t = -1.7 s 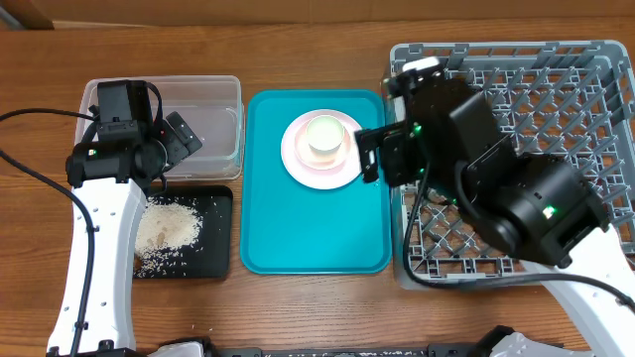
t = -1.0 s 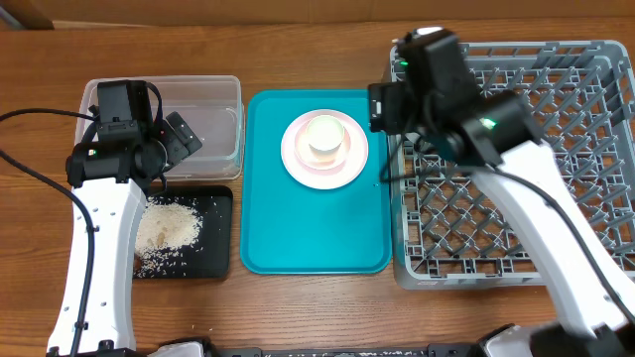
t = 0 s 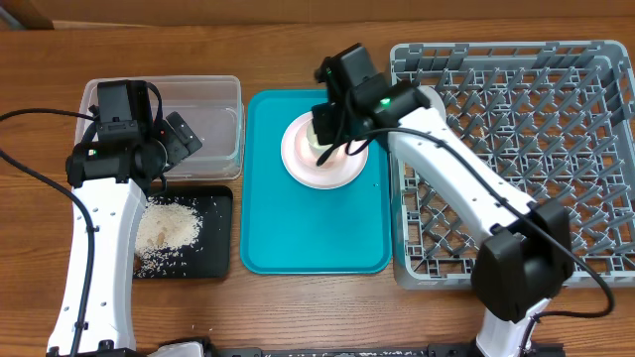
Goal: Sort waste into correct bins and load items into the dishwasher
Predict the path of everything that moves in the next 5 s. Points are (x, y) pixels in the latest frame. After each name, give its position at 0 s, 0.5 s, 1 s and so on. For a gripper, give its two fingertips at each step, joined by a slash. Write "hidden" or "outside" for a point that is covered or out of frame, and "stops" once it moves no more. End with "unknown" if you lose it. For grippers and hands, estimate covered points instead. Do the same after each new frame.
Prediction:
small white cup: (324, 135) hidden hidden hidden hidden hidden (378, 71) (463, 66) (459, 99) stops
robot's right gripper: (321, 128)/(323, 128) (304, 137)/(316, 133) (306, 142)/(317, 138) (312, 142)/(318, 140) (316, 143)/(318, 143) (323, 132)/(323, 132) (381, 65)/(381, 64) (486, 66)/(486, 66) (479, 96)/(479, 96) (478, 101)/(478, 101) (478, 104)/(478, 104)

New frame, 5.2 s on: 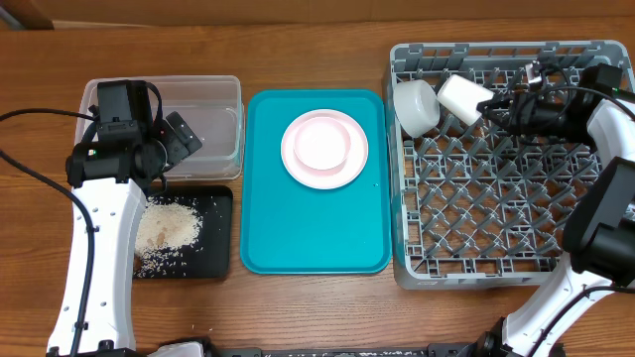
small white cup: (464, 99) (471, 111) stops
robot's right gripper: (483, 111)/(484, 112) (492, 122)/(501, 129) (512, 114)/(529, 122) (410, 120)/(424, 118) (328, 139)/(346, 131) (308, 137)/(354, 119) (334, 136)/(348, 132) (358, 131)/(371, 130) (354, 138)/(365, 137) (356, 148)/(363, 147) (357, 149)/(357, 149)

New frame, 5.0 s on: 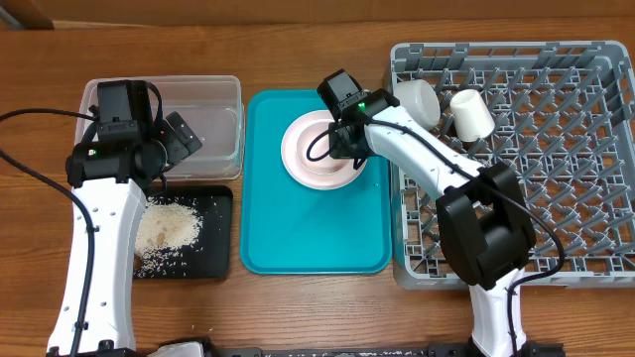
small pink bowl: (323, 146) (348, 142) (433, 163) (478, 149) (482, 154) (474, 164) (474, 169) (460, 167) (451, 164) (443, 160) (430, 162)
robot's right gripper: (357, 149)/(357, 149) (382, 141)/(383, 141) (464, 156)/(464, 156) (526, 139)/(526, 139) (521, 145)/(521, 145) (499, 147)/(499, 147) (492, 150)/(492, 150) (472, 149)/(472, 149) (460, 143)/(462, 141) (427, 150)/(448, 129) (397, 149)/(429, 122)

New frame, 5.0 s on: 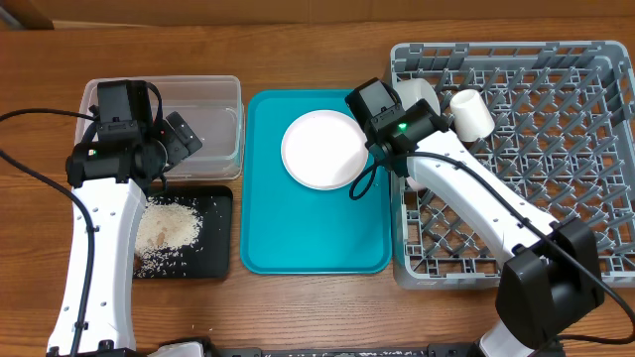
robot's right gripper: (397, 149)/(429, 122) (362, 163)/(396, 139) (369, 184)/(396, 171) (384, 204)/(413, 188) (395, 193)/(427, 175) (404, 195)/(437, 178) (384, 146)/(415, 135) (413, 113)/(413, 113) (455, 85)/(455, 85) (446, 98)/(447, 98) (435, 110)/(438, 111)

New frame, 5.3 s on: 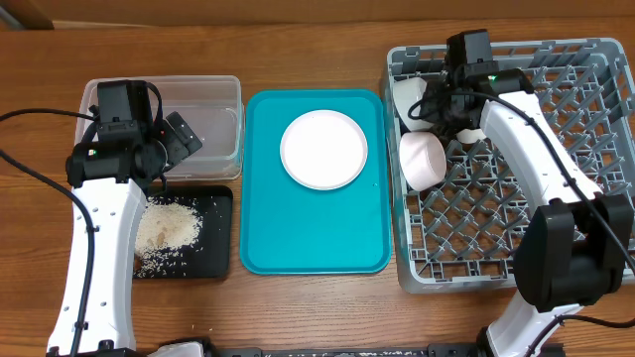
pale pink plate: (323, 150) (323, 150) (323, 150) (323, 150) (323, 150) (323, 150) (323, 150) (323, 150) (318, 152) (295, 163) (284, 168)
robot's right gripper: (437, 115)/(440, 116) (433, 118)/(438, 119) (362, 136)/(371, 135) (346, 143)/(363, 141) (343, 144)/(368, 142) (342, 146)/(369, 141) (341, 137)/(370, 129) (343, 138)/(372, 130) (339, 153)/(366, 145) (317, 176)/(341, 167) (303, 194)/(331, 181)

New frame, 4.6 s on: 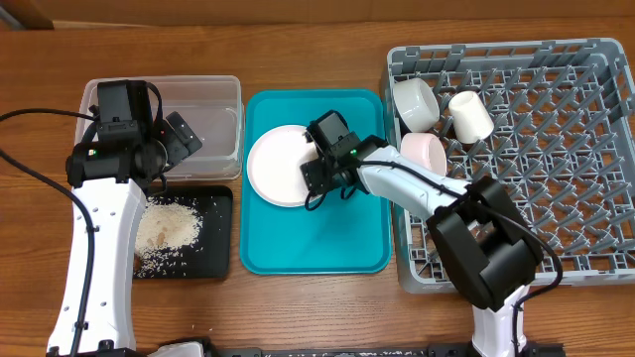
pale pink plate: (290, 166) (283, 168) (276, 171) (289, 176) (304, 168) (343, 151) (401, 147) (473, 150) (500, 154) (498, 158) (493, 161)
robot's right gripper: (310, 184)/(342, 171) (307, 194)/(326, 186) (315, 190)/(325, 187) (334, 171)/(342, 170) (345, 165)/(345, 165) (367, 141)/(367, 141) (508, 144)/(508, 144) (556, 139)/(557, 139) (539, 145)/(539, 145) (544, 149)/(544, 149) (531, 149)/(540, 146)

